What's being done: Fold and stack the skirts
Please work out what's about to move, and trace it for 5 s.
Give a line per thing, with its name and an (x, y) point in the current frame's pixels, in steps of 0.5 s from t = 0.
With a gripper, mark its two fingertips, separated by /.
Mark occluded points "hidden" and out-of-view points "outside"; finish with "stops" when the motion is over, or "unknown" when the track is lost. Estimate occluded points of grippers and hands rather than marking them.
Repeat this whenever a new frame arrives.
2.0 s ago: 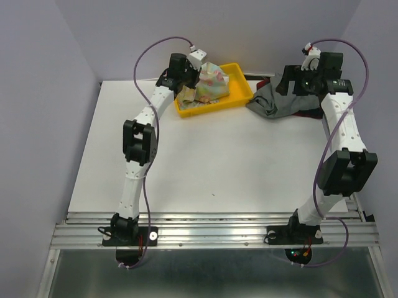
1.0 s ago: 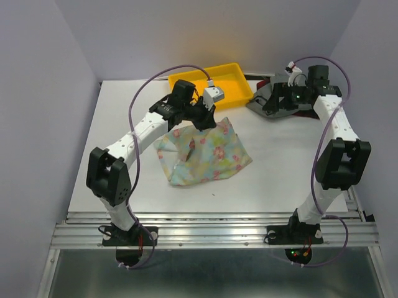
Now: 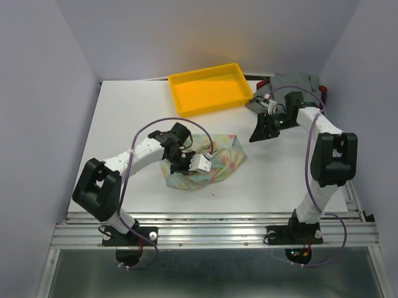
floral pastel skirt: (201, 161) (199, 162) (199, 162) (199, 162) (199, 162) (199, 162) (199, 162) (197, 164) (193, 167) (193, 169) (194, 170)
robot's left gripper: (187, 173)/(187, 173) (191, 146)/(190, 165) (207, 134)/(210, 152) (207, 145)/(211, 162) (210, 146)/(214, 153) (208, 141)/(217, 157) (207, 149)/(212, 156) (207, 135)/(207, 135) (199, 139)/(199, 139) stops
robot's right gripper: (249, 141)/(257, 140) (246, 144)/(254, 143) (237, 138)/(244, 138) (237, 137)/(245, 137) (239, 135)/(250, 134) (242, 132)/(253, 130) (242, 132)/(253, 130) (242, 131)/(253, 126) (237, 132)/(245, 127) (257, 159)/(263, 146) (248, 174)/(247, 156)

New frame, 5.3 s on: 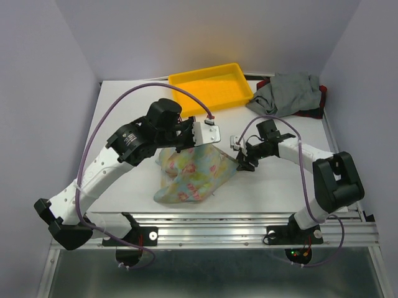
floral pastel skirt: (194, 171) (199, 158) (207, 145) (207, 135) (208, 124) (207, 121) (207, 107) (213, 110) (215, 102) (207, 93) (206, 125)
robot's left gripper: (200, 136)/(200, 136) (194, 122)/(194, 122) (191, 116)/(191, 116) (182, 104)/(182, 104) (174, 94)/(174, 94) (173, 115)/(173, 115) (171, 75)/(171, 75) (171, 89)/(171, 89) (174, 80)/(174, 80) (168, 65)/(168, 65) (172, 156)/(172, 156)
robot's right gripper: (237, 168)/(236, 160) (245, 142)/(245, 142) (243, 128)/(243, 128) (245, 118)/(245, 118) (262, 89)/(262, 89) (266, 105)/(266, 105) (268, 61)/(268, 61) (275, 69)/(275, 69) (266, 63)/(266, 63) (273, 36)/(273, 36) (259, 148)/(259, 148)

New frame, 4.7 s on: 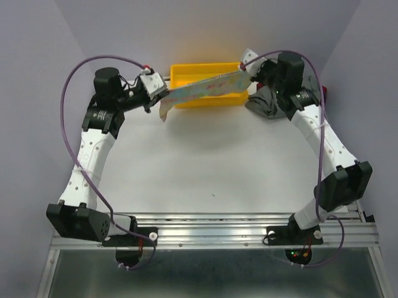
floral pastel skirt: (204, 90) (207, 142) (211, 162) (210, 162) (201, 165) (196, 168) (196, 169) (198, 172) (201, 175) stops
robot's left gripper: (167, 91)/(167, 91) (174, 161)/(174, 167) (170, 145)/(172, 154) (170, 158)/(174, 160) (173, 134)/(176, 135) (175, 118)/(180, 121) (160, 157)/(164, 160) (188, 137)/(191, 140) (180, 122)/(184, 127) (177, 114)/(179, 117) (176, 115)/(177, 120)
robot's right gripper: (267, 65)/(267, 65) (267, 157)/(269, 146) (274, 151)/(279, 134) (250, 136)/(252, 131) (251, 162)/(252, 159) (232, 155)/(234, 152) (245, 160)/(246, 158) (236, 198)/(237, 195) (242, 155)/(245, 149) (237, 132)/(241, 127) (239, 135)/(242, 131)

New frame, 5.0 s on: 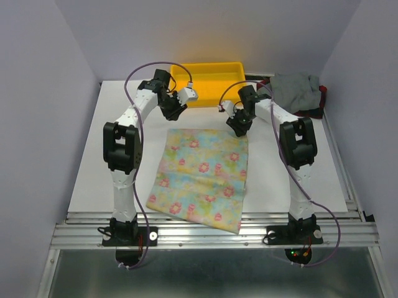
floral pastel skirt: (202, 177) (202, 177) (203, 176) (204, 175) (205, 174) (205, 174) (209, 166) (207, 155) (203, 161) (204, 174) (205, 173)
robot's left gripper: (176, 115)/(177, 120) (174, 122)/(176, 126) (172, 128)/(173, 132) (172, 129)/(174, 132) (174, 119)/(176, 123) (176, 126)/(178, 129) (177, 127)/(177, 127) (172, 109)/(172, 109) (163, 138)/(163, 138) (162, 186)/(162, 186) (164, 161)/(164, 173)
robot's right gripper: (239, 135)/(242, 131) (239, 134)/(239, 134) (240, 131)/(240, 131) (240, 129)/(240, 129) (239, 128)/(239, 128) (239, 128)/(239, 128) (240, 123)/(240, 123) (240, 105)/(240, 105) (238, 137)/(238, 137) (239, 182)/(239, 182) (239, 177)/(239, 171)

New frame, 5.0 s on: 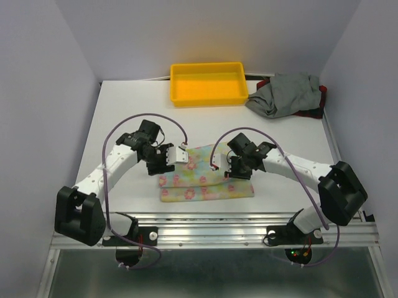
floral pastel skirt: (205, 173) (206, 173) (216, 155) (225, 148) stops
robot's left gripper: (164, 161)/(164, 173) (172, 160)/(174, 167) (186, 175)/(187, 180) (208, 153)/(211, 159) (231, 149)/(234, 153) (235, 148)/(239, 152) (234, 152)/(237, 156) (237, 154)/(237, 154) (243, 156)/(243, 156) (247, 155)/(247, 155) (245, 160)/(245, 160)
robot's right gripper: (239, 177)/(239, 171) (241, 177)/(241, 176) (245, 138)/(246, 135) (259, 123)/(265, 123) (245, 159)/(246, 159) (242, 162)/(242, 162) stops

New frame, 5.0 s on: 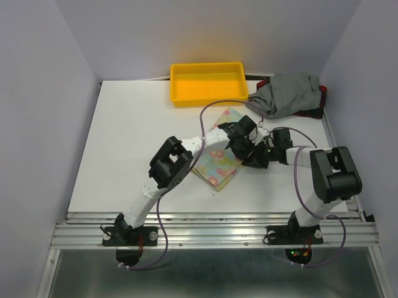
robot's left gripper: (245, 160)/(245, 160) (248, 162)/(248, 162) (246, 164)/(246, 164) (237, 162)/(240, 167) (194, 150)/(194, 150) (193, 163)/(193, 163) (202, 169)/(203, 169) (203, 144)/(205, 149) (210, 165)/(211, 172) (217, 178)/(218, 183) (223, 178)/(224, 183)
robot's right gripper: (243, 163)/(243, 163) (258, 155)/(258, 155) (257, 146)/(257, 146) (257, 150)/(257, 150) (257, 150)/(257, 150) (255, 145)/(255, 145) (252, 137)/(252, 137) (246, 133)/(251, 133) (241, 172)/(247, 175) (241, 170)/(250, 174) (245, 183)/(255, 188)

